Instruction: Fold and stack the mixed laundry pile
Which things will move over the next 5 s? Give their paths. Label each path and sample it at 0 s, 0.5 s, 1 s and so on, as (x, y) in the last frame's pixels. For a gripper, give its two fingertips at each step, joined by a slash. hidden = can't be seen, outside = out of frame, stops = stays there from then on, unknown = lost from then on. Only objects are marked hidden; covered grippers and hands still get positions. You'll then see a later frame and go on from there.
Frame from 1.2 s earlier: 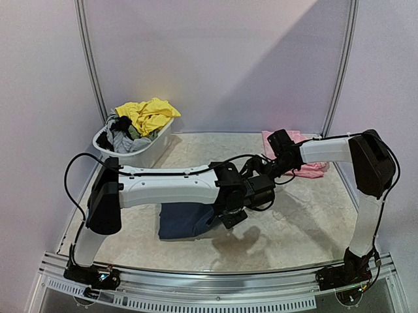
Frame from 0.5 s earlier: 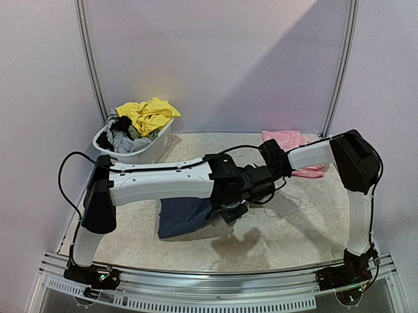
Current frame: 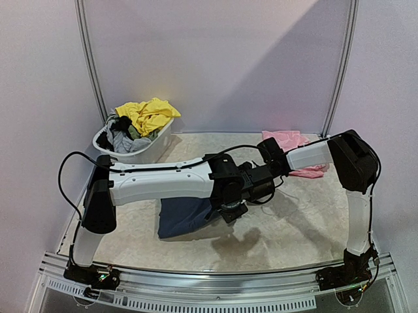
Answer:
folded navy blue garment: (199, 204) (199, 204) (203, 208) (214, 207) (253, 191) (269, 175) (273, 162) (277, 151) (278, 145) (281, 141) (284, 141)
robot's left gripper: (225, 204)/(225, 204) (225, 204)/(225, 204) (219, 197)/(237, 222) (174, 200)/(199, 222) (137, 202)/(166, 216) (127, 201)/(155, 213) (129, 203)/(157, 216) (135, 204)/(162, 220) (140, 203)/(168, 219) (148, 204)/(175, 220) (155, 204)/(183, 220)
robot's right gripper: (227, 184)/(238, 196) (228, 187)/(235, 195) (232, 190)/(232, 191) (245, 192)/(245, 192) (270, 160)/(270, 160) (281, 144)/(281, 144) (286, 129)/(286, 129) (286, 119)/(287, 119) (290, 111)/(291, 111) (293, 110)/(294, 110) (296, 110)/(297, 110)

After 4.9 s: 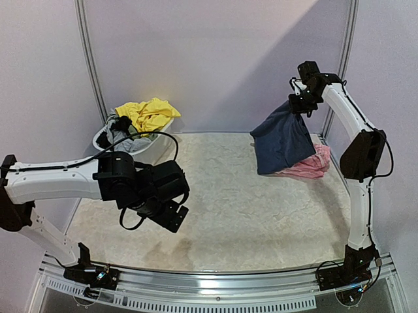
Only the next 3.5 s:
folded navy blue garment: (283, 141) (287, 141) (289, 143) (289, 146) (290, 150) stops
robot's left gripper: (154, 204)/(181, 220) (161, 204)/(188, 219) (164, 206)/(191, 222) (163, 203)/(190, 218) (162, 202)/(189, 217) (160, 197)/(188, 212) (151, 182)/(178, 197) (128, 169)/(154, 183)
robot's right gripper: (295, 110)/(295, 110) (301, 111)/(301, 111) (305, 114)/(306, 114) (307, 125)/(308, 125) (309, 127)/(318, 126) (308, 120)/(326, 119) (292, 113)/(314, 112) (280, 123)/(305, 124)

